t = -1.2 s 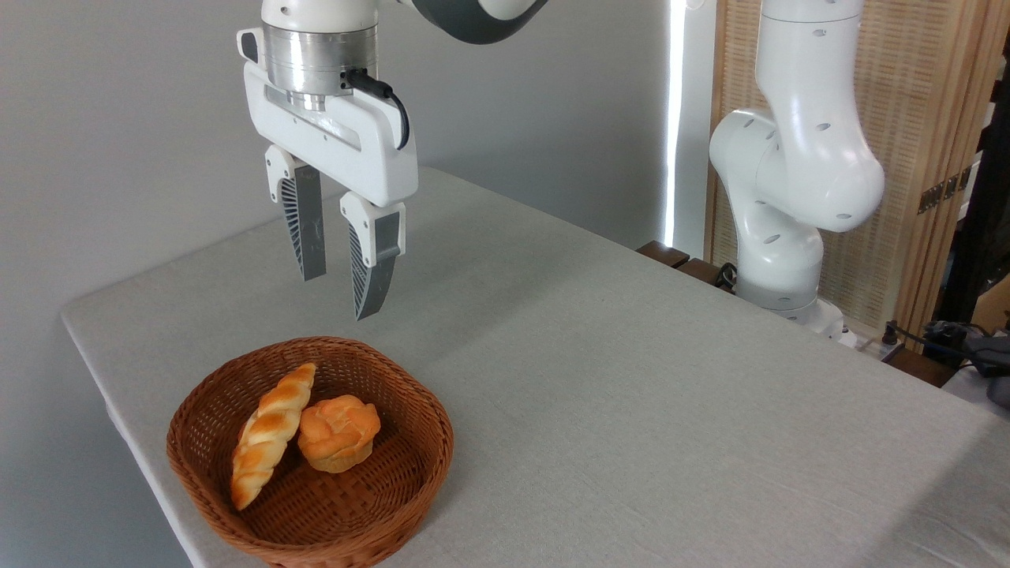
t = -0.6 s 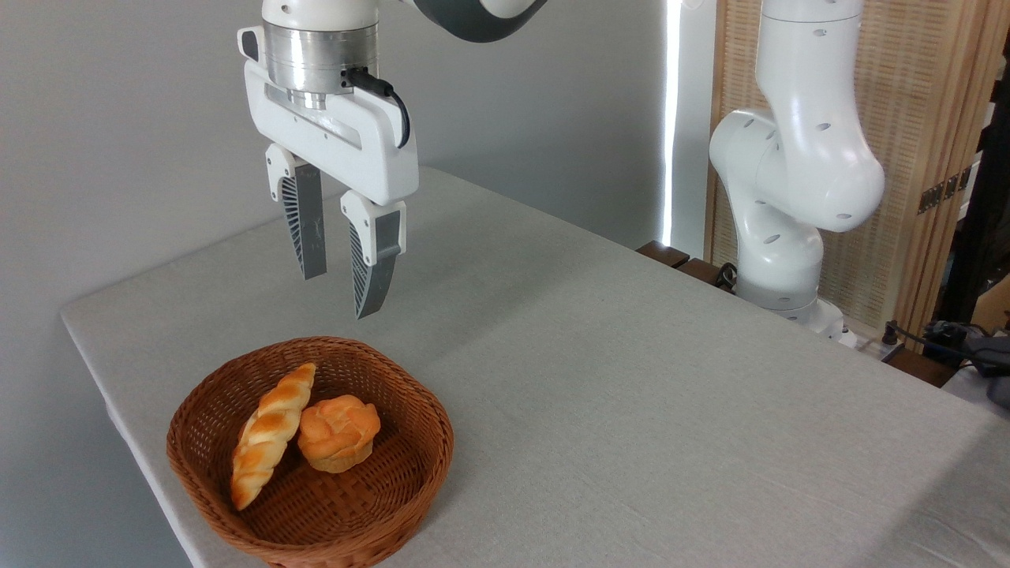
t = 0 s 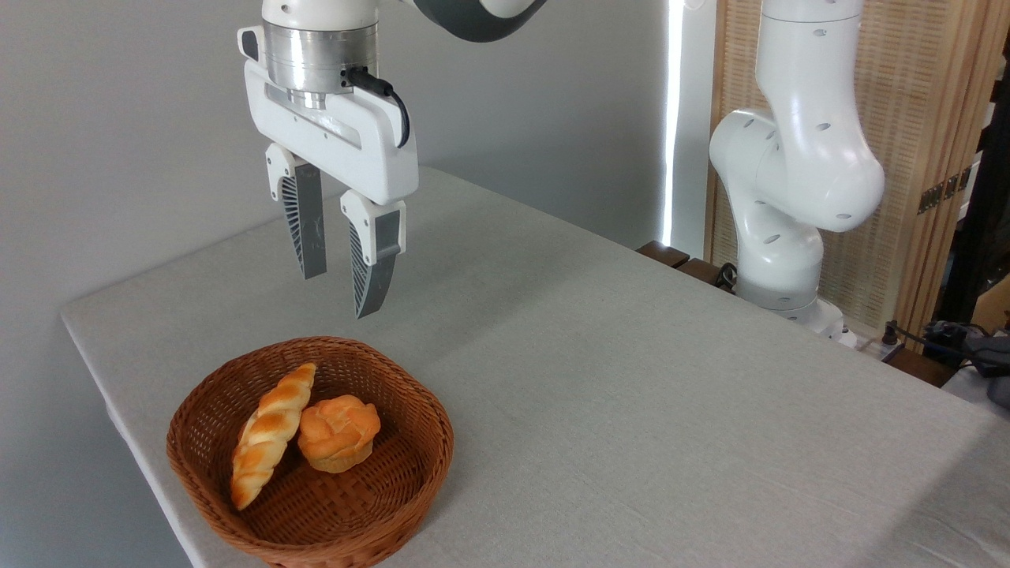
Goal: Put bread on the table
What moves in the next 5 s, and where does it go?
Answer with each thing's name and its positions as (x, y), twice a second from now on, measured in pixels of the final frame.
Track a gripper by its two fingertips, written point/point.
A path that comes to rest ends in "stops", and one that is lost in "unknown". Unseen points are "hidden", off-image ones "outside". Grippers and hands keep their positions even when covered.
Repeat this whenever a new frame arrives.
braided bread loaf: (270, 434) (270, 434) (270, 434) (269, 435) (268, 437) (267, 440) (265, 441) (264, 442) (264, 433) (276, 379) (328, 333)
robot gripper: (314, 278)/(366, 316) (311, 276)/(365, 315) (296, 291)/(351, 331) (272, 329)/(323, 373) (254, 369)/(303, 414) (236, 410)/(283, 454) (237, 421)/(281, 465) (244, 428)/(279, 466) (250, 417)/(273, 443) (262, 361)/(287, 388) (315, 315)/(341, 340)

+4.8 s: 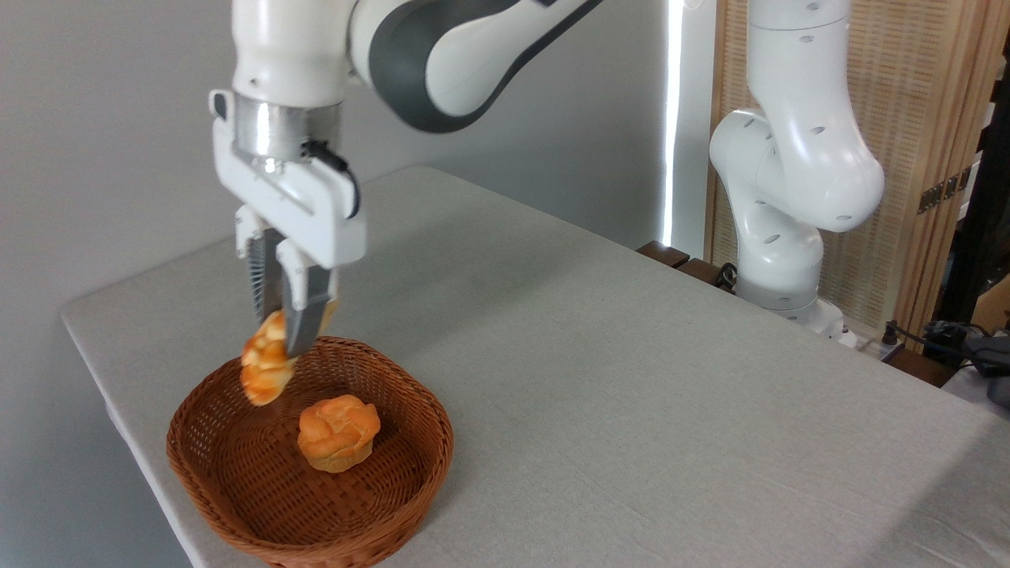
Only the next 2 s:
braided bread loaf: (282, 347) (396, 312) (429, 306) (439, 352) (439, 353)
robot gripper: (270, 328)/(295, 355) (383, 295)/(410, 319) (418, 287)/(445, 312) (408, 283)/(448, 317) (402, 281)/(443, 316)

